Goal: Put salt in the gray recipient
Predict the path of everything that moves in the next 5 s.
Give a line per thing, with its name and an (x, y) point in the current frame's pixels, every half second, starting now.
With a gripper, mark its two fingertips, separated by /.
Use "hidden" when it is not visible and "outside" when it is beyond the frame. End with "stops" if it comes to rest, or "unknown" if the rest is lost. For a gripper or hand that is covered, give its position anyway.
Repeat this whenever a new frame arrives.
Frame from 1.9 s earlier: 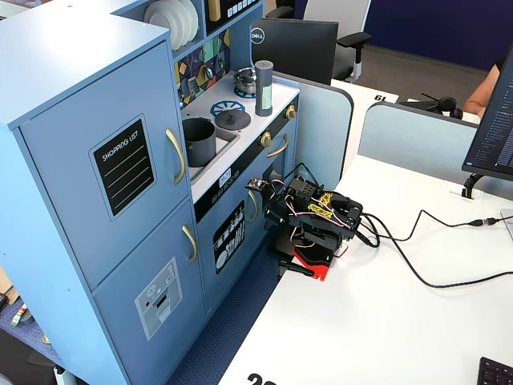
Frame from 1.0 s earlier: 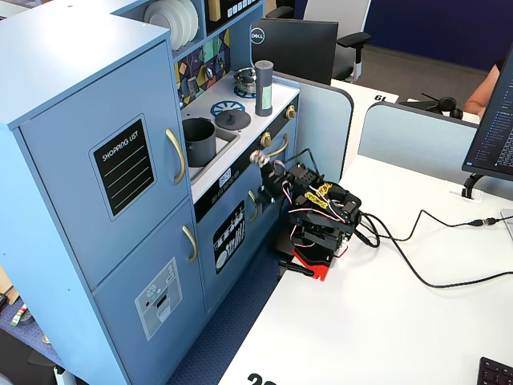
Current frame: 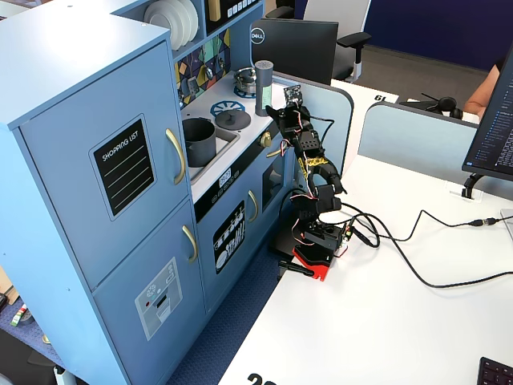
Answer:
gray cylindrical salt shaker: (264, 88) (264, 88) (264, 88) (263, 86) (261, 82) (259, 78) (228, 84) (197, 101) (194, 99) (193, 100) (191, 101)
black robot gripper: (266, 107)/(282, 111) (257, 101)/(276, 102) (248, 95)/(271, 93) (245, 88)/(268, 87) (245, 81)/(267, 82) (245, 74)/(266, 76) (219, 73)/(231, 91) (191, 84)/(192, 113) (193, 82)/(184, 110) (192, 84)/(182, 111) (190, 87)/(180, 112)

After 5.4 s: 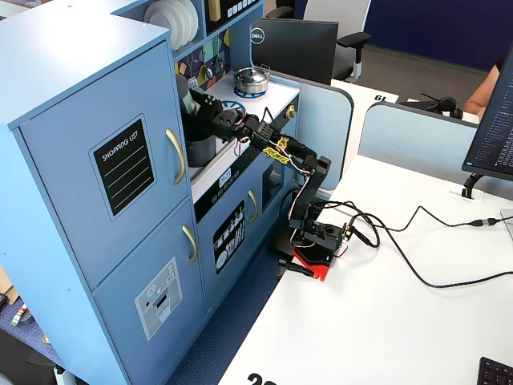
gray cylindrical salt shaker: (189, 102) (191, 100) (202, 93) (245, 70) (268, 71) (266, 81) (266, 86) (268, 87) stops
black robot gripper: (189, 89)/(178, 113) (192, 87)/(180, 112) (203, 78)/(197, 104) (239, 58)/(250, 75) (256, 64)/(275, 70) (253, 76)/(273, 79) (253, 81)/(273, 84) (254, 83)/(274, 87) (248, 93)/(277, 91) (251, 147)/(269, 147) (254, 200)/(261, 203)

